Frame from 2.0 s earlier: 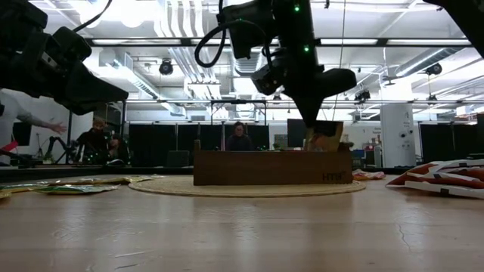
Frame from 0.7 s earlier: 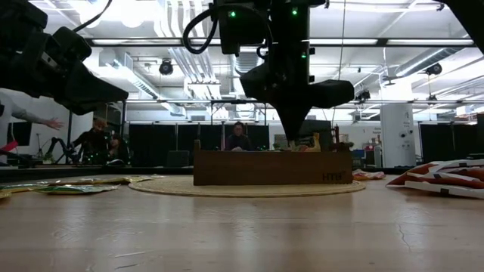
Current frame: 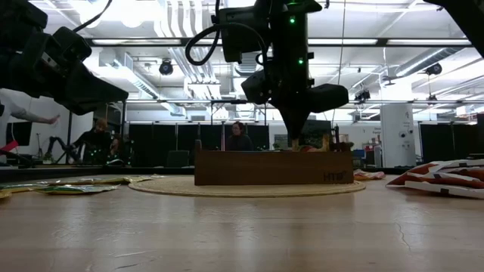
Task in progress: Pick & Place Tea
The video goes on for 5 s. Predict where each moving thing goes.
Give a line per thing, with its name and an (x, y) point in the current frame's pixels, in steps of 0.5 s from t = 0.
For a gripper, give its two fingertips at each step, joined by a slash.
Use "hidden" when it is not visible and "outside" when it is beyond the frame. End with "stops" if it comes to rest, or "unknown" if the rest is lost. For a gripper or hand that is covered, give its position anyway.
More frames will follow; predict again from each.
robot's right gripper: (296, 137)/(296, 137) (296, 139)/(296, 139) (295, 139)/(295, 139) (297, 139)/(290, 135) (295, 118)/(289, 114) (305, 97)/(301, 95) (315, 112)/(314, 112) (337, 129)/(339, 128) (341, 138)/(344, 137) (351, 162)/(355, 159) (354, 172)/(358, 170)

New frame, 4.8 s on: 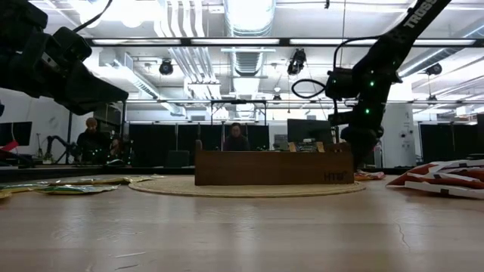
robot's right gripper: (353, 169)/(357, 167) (355, 178)/(357, 177) (353, 173)/(355, 172) (353, 168)/(351, 167) (354, 169)/(348, 167) (357, 183)/(351, 181) (353, 184)/(353, 184) (346, 158)/(346, 158) (360, 144)/(361, 144) (367, 169)/(372, 166) (367, 182)/(370, 180)

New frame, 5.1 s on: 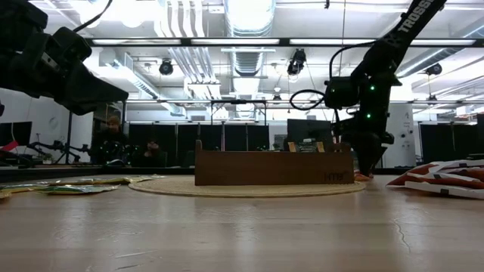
orange patterned tea packet: (359, 174) (352, 156) (344, 119) (338, 89) (332, 93) (325, 106) (319, 120) (310, 132) (309, 141) (311, 151) (311, 158)
robot's right gripper: (366, 178)/(367, 178) (353, 160)/(354, 160) (345, 126)/(345, 126) (341, 94)/(342, 94) (324, 102)/(324, 102) (326, 115)/(327, 115) (320, 125)/(320, 125) (311, 139)/(311, 139) (314, 146)/(315, 147) (309, 146)/(320, 147) (287, 126)/(302, 126)

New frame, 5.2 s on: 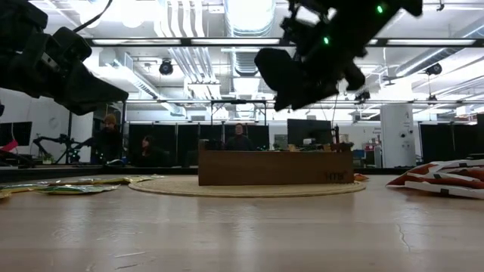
robot's right gripper: (277, 108)/(291, 107) (323, 86)/(337, 81) (363, 99)/(377, 94) (398, 110)/(415, 108) (418, 123)/(434, 120) (415, 144)/(430, 142) (422, 171)/(443, 169) (428, 180)/(443, 179) (419, 173)/(421, 173) (370, 140)/(371, 141) (327, 102)/(328, 102)

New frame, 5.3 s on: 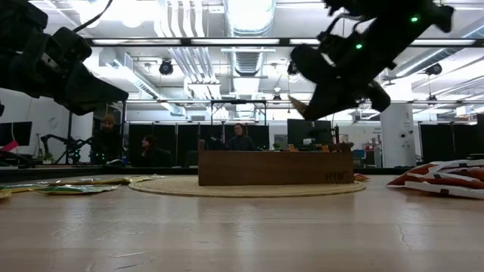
orange and white tea packet: (301, 108) (305, 127) (309, 143) (309, 145) (306, 144) (310, 147) stops
robot's right gripper: (306, 118)/(307, 118) (313, 136)/(314, 136) (321, 152)/(322, 152) (320, 153)/(325, 152) (311, 151)/(323, 150) (301, 147)/(318, 146) (296, 137)/(306, 131) (313, 148)/(319, 141) (310, 148)/(316, 143) (310, 100)/(315, 97) (342, 90)/(350, 88)

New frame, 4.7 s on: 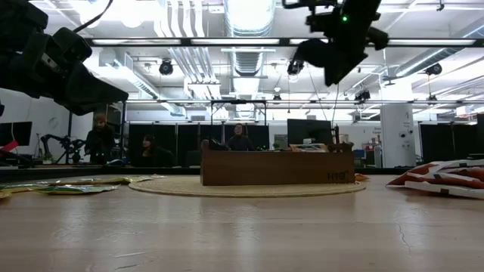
orange tea packet: (355, 178) (355, 178) (355, 178) (355, 178) (357, 178) (357, 178) (352, 172) (334, 142) (311, 113) (297, 116) (309, 130)
robot's right gripper: (328, 85)/(333, 83) (345, 97)/(353, 94) (356, 123)/(366, 119) (341, 151)/(357, 149) (346, 175)/(365, 176) (358, 180)/(371, 181) (365, 177)/(367, 177) (339, 146)/(341, 146) (319, 117)/(320, 118) (305, 121)/(307, 122) (315, 133)/(317, 134)

